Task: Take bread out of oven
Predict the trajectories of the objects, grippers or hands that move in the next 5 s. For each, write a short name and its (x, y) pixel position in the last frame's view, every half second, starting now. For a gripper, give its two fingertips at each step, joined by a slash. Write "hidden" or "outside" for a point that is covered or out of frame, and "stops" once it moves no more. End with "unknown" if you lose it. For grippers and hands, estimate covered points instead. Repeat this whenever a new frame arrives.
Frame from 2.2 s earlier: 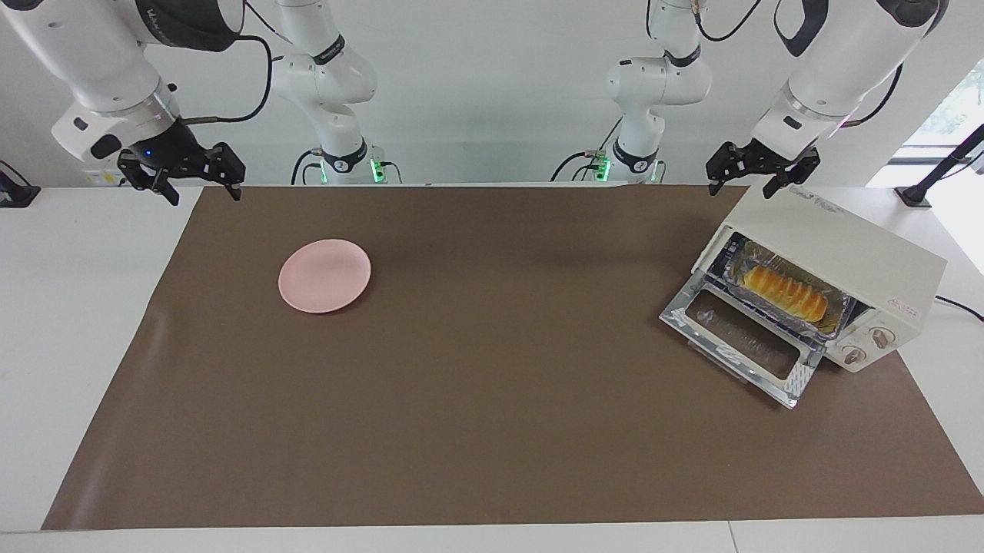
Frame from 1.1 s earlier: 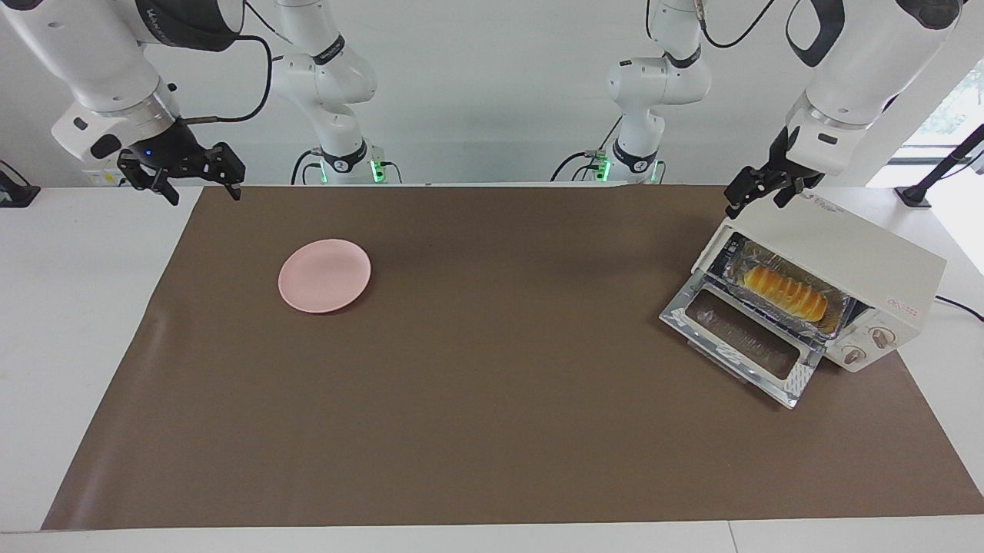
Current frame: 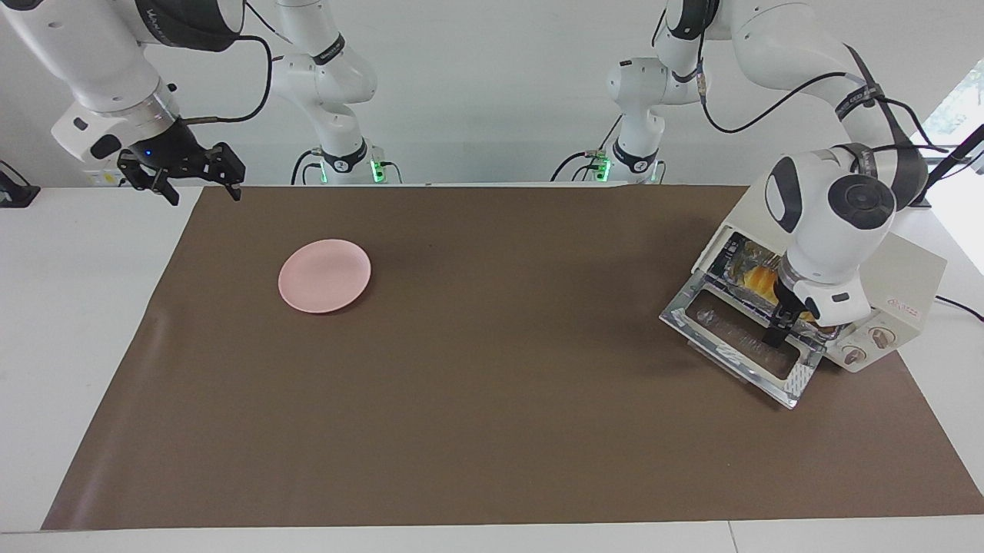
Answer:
foil tray: (780, 290) (780, 290) (780, 290) (780, 290) (780, 290) (753, 301) (658, 303) (534, 291) (492, 296) stops
yellow ridged bread: (784, 292) (784, 292) (784, 292) (784, 292) (784, 292) (755, 307) (656, 312) (528, 300) (491, 303) stops
robot's left gripper: (774, 340)/(792, 303) (753, 346)/(771, 311) (770, 341)/(787, 304) (772, 345)/(789, 309) (763, 341)/(778, 318) (751, 326)/(752, 325) (626, 331)/(627, 331) (476, 295)/(477, 295) (464, 302)/(465, 302) (470, 316)/(506, 314) (661, 280)/(710, 267)
robot's right gripper: (177, 200)/(235, 196) (177, 200)/(235, 196) (177, 200)/(235, 196) (177, 200)/(234, 196) (179, 196)/(236, 192) (179, 196)/(236, 192) (179, 196)/(236, 192) (178, 196)/(234, 192) (178, 196)/(234, 192) (176, 204)/(232, 201) (263, 240)/(317, 236)

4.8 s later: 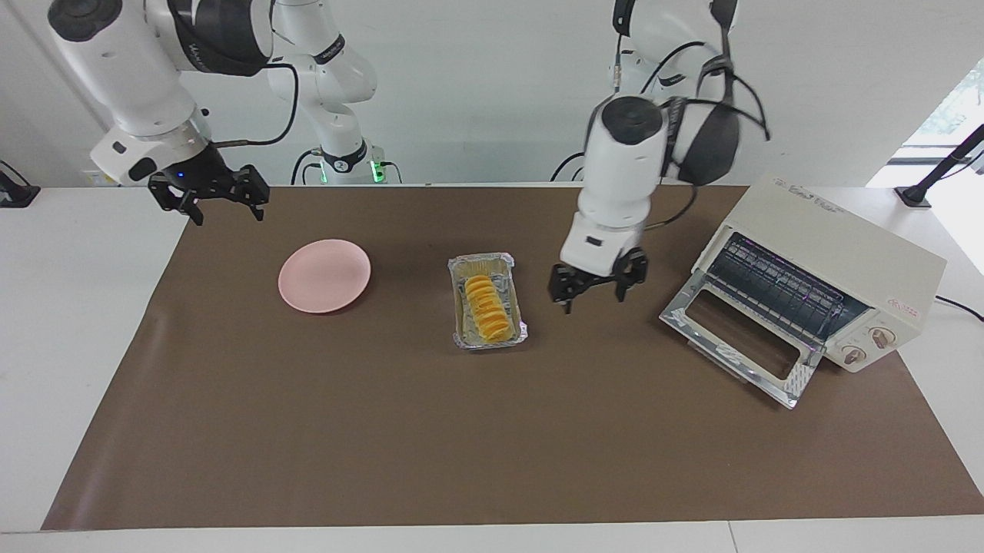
foil tray: (487, 301) (487, 301) (487, 301) (487, 301) (487, 301) (487, 301) (461, 309) (386, 331) (317, 353) (312, 367) (311, 370)
yellow ridged bread: (487, 309) (487, 309) (487, 309) (487, 309) (487, 309) (487, 309) (461, 317) (389, 339) (323, 359) (318, 373) (317, 376)
robot's left gripper: (561, 313)/(609, 302) (718, 234)/(768, 223) (724, 182)/(773, 175) (723, 181)/(772, 175) (716, 190)/(765, 185) stops
robot's right gripper: (203, 221)/(259, 217) (325, 267)/(376, 264) (401, 297)/(446, 296) (417, 315)/(460, 317) (429, 319)/(466, 319) (453, 320)/(456, 320) (446, 321)/(447, 321) (337, 348)/(338, 348) (281, 372)/(282, 372) (279, 381)/(280, 381) (267, 384)/(291, 383)

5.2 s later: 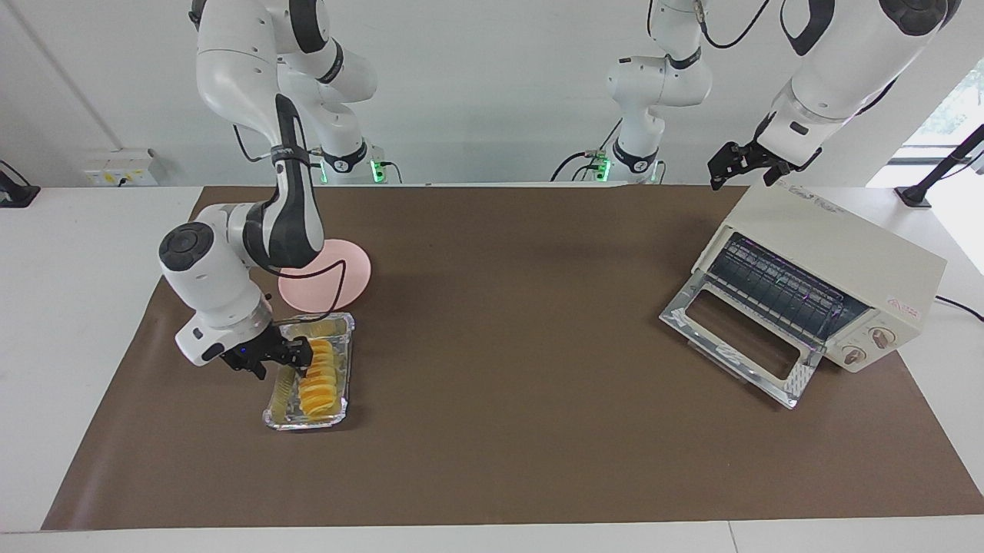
yellow ridged bread: (317, 376) (317, 376) (317, 376) (317, 376) (318, 377) (321, 376) (317, 366) (309, 329) (311, 289) (321, 267) (330, 259)
robot's right gripper: (264, 376)/(300, 375) (278, 364)/(325, 362) (283, 365)/(328, 363) (288, 370)/(331, 369) (304, 372)/(326, 373) (317, 371)/(321, 372) (312, 358)/(316, 359) (302, 322)/(306, 322) (305, 274)/(310, 275) (318, 255)/(322, 256) (326, 255)/(330, 255)

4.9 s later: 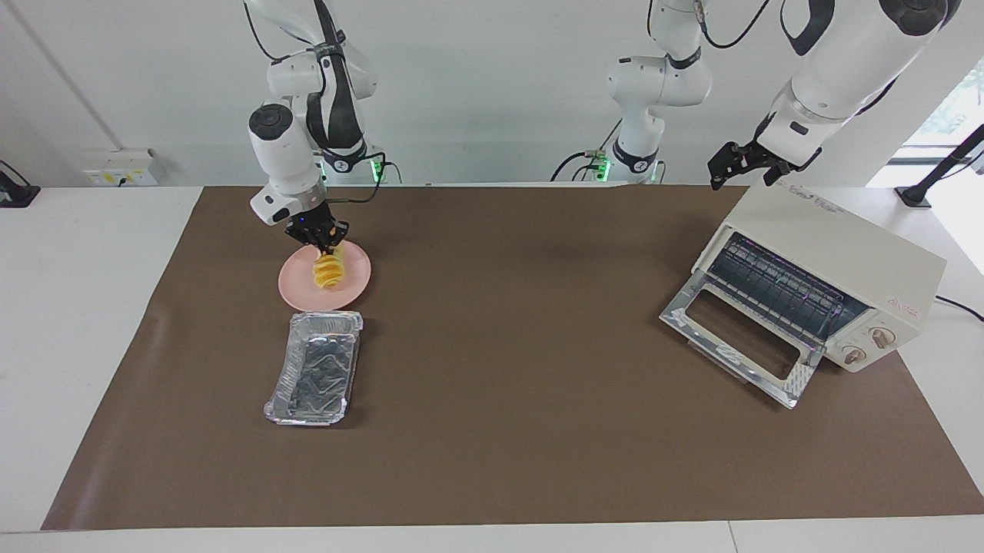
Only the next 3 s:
robot's right gripper: (325, 254)/(329, 254) (321, 254)/(336, 255) (301, 250)/(342, 252) (236, 245)/(285, 244) (208, 180)/(264, 179) (202, 179)/(259, 177) (199, 192)/(254, 190)

